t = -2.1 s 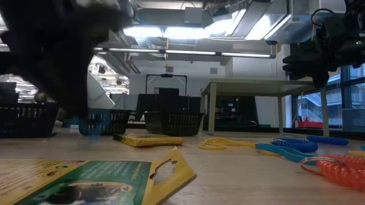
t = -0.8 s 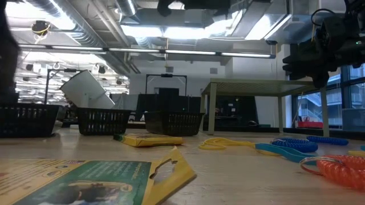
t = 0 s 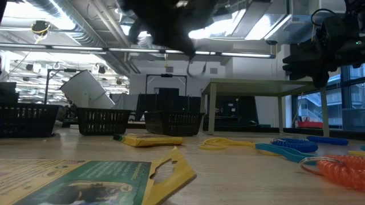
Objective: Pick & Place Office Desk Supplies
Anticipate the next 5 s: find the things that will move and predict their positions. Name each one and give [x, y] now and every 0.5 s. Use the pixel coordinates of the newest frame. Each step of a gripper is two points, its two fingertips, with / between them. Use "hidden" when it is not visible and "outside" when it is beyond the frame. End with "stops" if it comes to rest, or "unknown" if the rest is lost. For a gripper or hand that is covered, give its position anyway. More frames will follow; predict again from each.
light blue wrist strap: [196, 67] [98, 88] [40, 94] [21, 103] [7, 112] [7, 115] [7, 118] stops
robot's left gripper: [192, 55]/[192, 55] [79, 80]/[79, 80] [47, 77]/[47, 77] [13, 88]/[13, 88] outside/[4, 92] [42, 69]/[55, 70] outside outside outside outside [69, 79]/[70, 79]

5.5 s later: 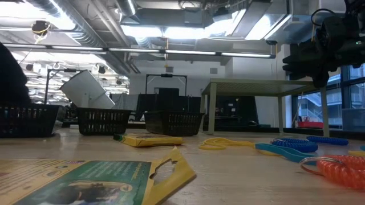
gray wrist loop: [191, 3] [149, 26] [108, 49] [67, 70] [39, 81] [38, 85] hidden hidden hidden hidden hidden
robot's left gripper: outside outside [205, 31]/[205, 30] [62, 56]/[63, 56] [42, 74]/[42, 74] [38, 74]/[40, 75] [40, 73]/[50, 77] [45, 71]/[63, 65] outside outside outside

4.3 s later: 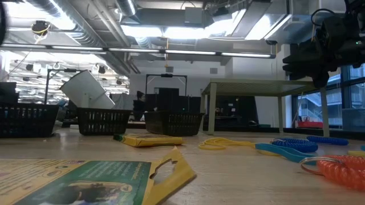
green coil keychain: hidden hidden hidden hidden [125, 71] [145, 53] [178, 24] [185, 26] [144, 87] [100, 104] [102, 123]
robot's left gripper: outside outside outside outside [42, 105]/[43, 104] [154, 28]/[154, 28] [181, 7]/[181, 7] [189, 6]/[189, 6] [130, 82]/[130, 82] [101, 87]/[101, 87] [103, 87]/[106, 88]

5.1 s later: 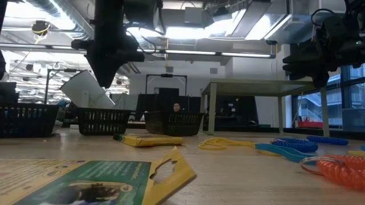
robot's left gripper: [104, 87]/[108, 88] [165, 74]/[173, 69] [169, 100]/[177, 99] [155, 133]/[160, 138] [154, 135]/[158, 140] [149, 154]/[151, 157] [156, 132]/[156, 132] [158, 125]/[158, 126] [156, 130]/[157, 137] [157, 129]/[156, 138] [155, 134]/[153, 146]

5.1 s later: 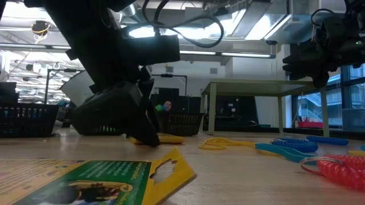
yellow crayon box: [155, 139] [156, 139] [158, 138] [159, 139] [161, 139] [167, 140] [172, 141] [175, 141] [176, 141] [178, 140] [184, 141]
robot's left gripper: [155, 136]/[153, 149] [152, 146]/[151, 152] [152, 146]/[152, 147] [156, 142]/[156, 142] [159, 143]/[159, 143] [168, 143]/[168, 143] [173, 139]/[173, 139] [174, 138]/[174, 138] [176, 137]/[176, 137] [176, 138]/[176, 138] [184, 138]/[184, 138]
robot's right gripper: [282, 60]/[282, 66] [282, 60]/[282, 66] [282, 60]/[282, 66] [282, 60]/[282, 66] [282, 58]/[282, 64] [282, 49]/[281, 57] [277, 52]/[275, 60] [261, 54]/[259, 61] [239, 43]/[237, 52] [217, 90]/[216, 95] [186, 116]/[186, 119]

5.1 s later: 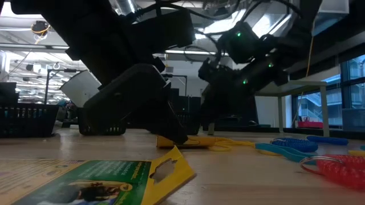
yellow crayon box: [186, 141] [186, 142] [184, 142] [181, 143] [180, 142] [179, 126] [183, 86] [185, 64] [180, 74] [172, 96] [169, 111]
robot's left gripper: [184, 138]/[184, 138] [185, 136]/[185, 136] [181, 143]/[181, 149] [178, 144]/[178, 152] [177, 146]/[178, 148] [178, 128]/[178, 128] [187, 53]/[187, 53] [180, 25]/[180, 25] [183, 50]/[183, 50] [175, 78]/[175, 78] [171, 84]/[172, 85]
robot's right gripper: [186, 124]/[187, 125] [188, 136]/[188, 137] [188, 136]/[188, 137] [188, 136]/[188, 137] [188, 135]/[187, 137] [187, 135]/[187, 136] [203, 122]/[203, 122] [225, 106]/[225, 102] [232, 87]/[233, 84] [233, 83]/[235, 81] [234, 82]/[235, 80]

